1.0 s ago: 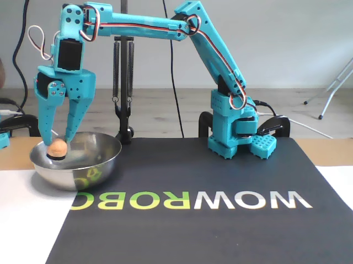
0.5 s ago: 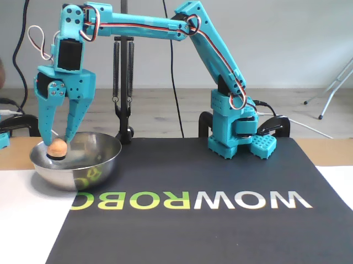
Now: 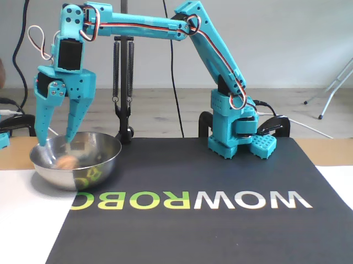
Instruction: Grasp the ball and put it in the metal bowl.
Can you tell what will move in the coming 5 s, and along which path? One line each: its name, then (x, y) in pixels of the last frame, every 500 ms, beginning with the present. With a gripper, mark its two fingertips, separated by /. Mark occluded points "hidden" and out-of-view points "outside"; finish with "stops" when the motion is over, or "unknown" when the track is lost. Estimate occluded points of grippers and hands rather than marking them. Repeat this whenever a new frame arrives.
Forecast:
orange ball with black base: (67, 163) (78, 162) (88, 161) (94, 160) stops
gripper: (65, 142)/(21, 147) (66, 141)/(20, 147) (66, 142)/(65, 142) (69, 146)/(69, 146) (94, 127)/(93, 127) (156, 122)/(156, 122) (224, 138)/(224, 138) (241, 124)/(241, 124) (259, 134)/(259, 134) (272, 148)/(273, 148) (277, 156)/(277, 156)

